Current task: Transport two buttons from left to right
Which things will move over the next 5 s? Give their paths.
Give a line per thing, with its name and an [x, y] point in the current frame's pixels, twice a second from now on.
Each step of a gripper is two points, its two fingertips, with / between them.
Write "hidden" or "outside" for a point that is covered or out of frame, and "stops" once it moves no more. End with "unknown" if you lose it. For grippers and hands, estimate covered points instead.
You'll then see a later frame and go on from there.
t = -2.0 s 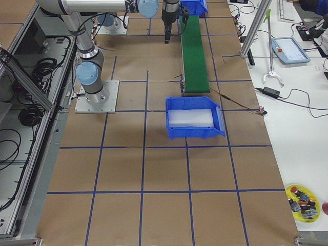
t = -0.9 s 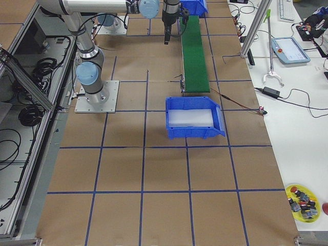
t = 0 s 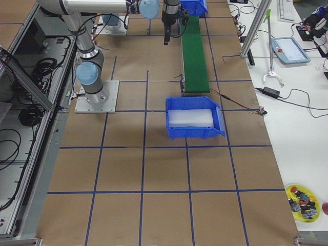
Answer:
robot's left gripper: outside outside outside outside outside [179, 1]/[179, 6] [178, 2]/[178, 7] [179, 4]/[180, 8] [180, 4]/[180, 6] outside outside

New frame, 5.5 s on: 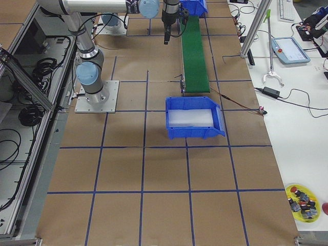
yellow-capped push button: hidden [189, 15] [190, 22] [191, 25] [191, 27] [191, 29] [192, 31] [192, 33] [192, 35] [192, 37] [193, 39]
robot's left gripper: outside/[189, 1] [189, 14]/[189, 17] [191, 23]/[191, 26] [193, 20]/[194, 25] [192, 8]/[193, 14] outside/[192, 2] outside outside outside outside/[190, 1] [190, 3]/[190, 8]

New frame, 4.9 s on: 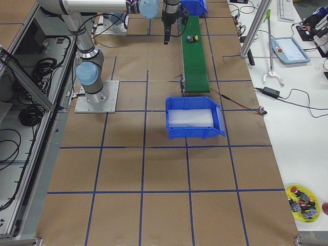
yellow-capped push button: [193, 39] [193, 41] [193, 43] [193, 45] [193, 47] [194, 49] [194, 51] [194, 54] [194, 56] [195, 58] [195, 61]
robot's left gripper: [190, 2]/[190, 7] [190, 6]/[190, 9] [191, 3]/[191, 6] outside outside outside [192, 6]/[193, 9] [192, 16]/[194, 19] [190, 22]/[192, 25] [191, 16]/[194, 22] [188, 3]/[191, 8]
robot's right gripper: [167, 33]/[166, 44] [167, 33]/[166, 44] [167, 33]/[166, 44] [167, 33]/[166, 44] [167, 33]/[166, 44] [168, 34]/[167, 44] [171, 37]/[170, 47] [176, 39]/[175, 50] [180, 42]/[180, 52] [185, 45]/[185, 55] [197, 53]/[197, 63]

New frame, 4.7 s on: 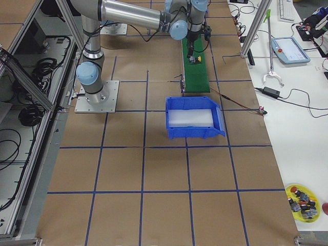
yellow-capped push button: [195, 59] [195, 62] [195, 65] [196, 66] [197, 70] [199, 74] [201, 79] [193, 95] [185, 111] [182, 117] [180, 118]
robot's left gripper: [190, 10]/[194, 16] outside/[188, 4] outside outside stops
robot's right gripper: [191, 48]/[191, 59] [198, 55]/[198, 66] [196, 58]/[196, 69] [194, 62]/[194, 72] [194, 67]/[194, 72] [200, 65]/[200, 70] [199, 79]/[199, 84] [190, 104]/[190, 110] [182, 114]/[182, 120] [177, 115]/[177, 121] [178, 116]/[178, 122]

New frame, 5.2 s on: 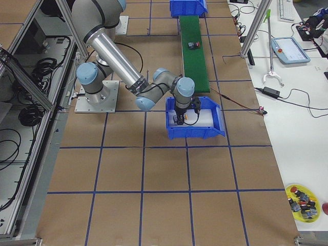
red-capped push button: [194, 45] [194, 47] [194, 49] [194, 51] [195, 53] [195, 55] [195, 56] [195, 59] [196, 61] [196, 63] [196, 65]
robot's right gripper: [178, 114]/[179, 124] [184, 109]/[185, 123] [196, 92]/[196, 106] [199, 65]/[199, 77] [197, 44]/[197, 55] [195, 47]/[196, 57] [194, 50]/[194, 60] [196, 53]/[197, 63] [195, 54]/[195, 65] [195, 57]/[196, 68] [196, 61]/[197, 72]

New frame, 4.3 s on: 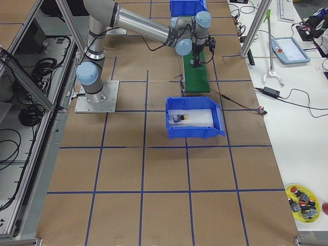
red-capped push button: [196, 63] [196, 64] [196, 66] [198, 69] [205, 74] [209, 83] [206, 98] [203, 113] [202, 117] [202, 119] [201, 120]
robot's right gripper: [194, 56]/[195, 67] [197, 60]/[197, 70] [195, 64]/[196, 74] [196, 67]/[196, 72] [203, 67]/[204, 72] [207, 87]/[208, 93] [205, 107]/[206, 114] [201, 113]/[202, 119] [200, 116]/[201, 123] [200, 116]/[201, 124] [202, 111]/[204, 124]

